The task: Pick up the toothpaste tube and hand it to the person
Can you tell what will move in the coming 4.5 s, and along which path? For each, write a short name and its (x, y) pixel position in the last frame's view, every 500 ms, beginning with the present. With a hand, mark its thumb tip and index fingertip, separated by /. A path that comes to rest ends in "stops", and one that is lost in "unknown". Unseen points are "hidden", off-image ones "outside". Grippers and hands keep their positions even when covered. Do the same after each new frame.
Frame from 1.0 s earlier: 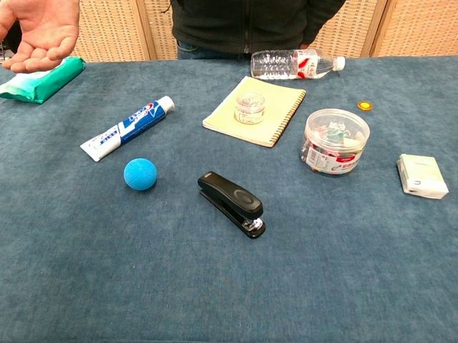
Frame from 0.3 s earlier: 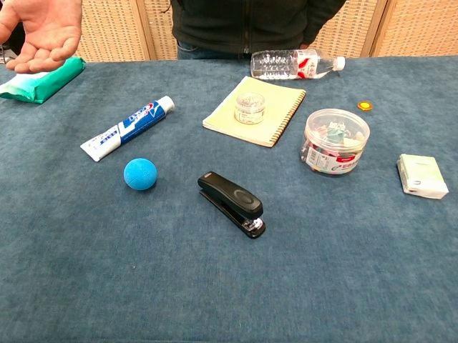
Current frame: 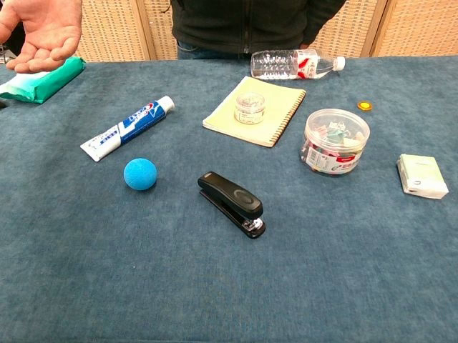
blue and white toothpaste tube: (129, 129) (129, 129) (129, 129) (129, 129) (104, 119) (20, 114) hidden hidden (25, 15) (48, 42)
human hand: (1, 41)/(9, 66) (1, 41)/(9, 66) (1, 43)/(11, 67) (1, 43)/(10, 68) (0, 42)/(9, 66) (2, 43)/(10, 67) (1, 42)/(9, 67) (0, 41)/(7, 66) (0, 39)/(5, 64) (4, 43)/(21, 76)
five-fingered robot hand: (0, 168)/(6, 105) (86, 152)/(89, 91) (130, 146)/(131, 91) (133, 138)/(135, 110) (110, 127)/(112, 103) outside outside outside (12, 30)/(14, 0) (35, 56)/(18, 0)

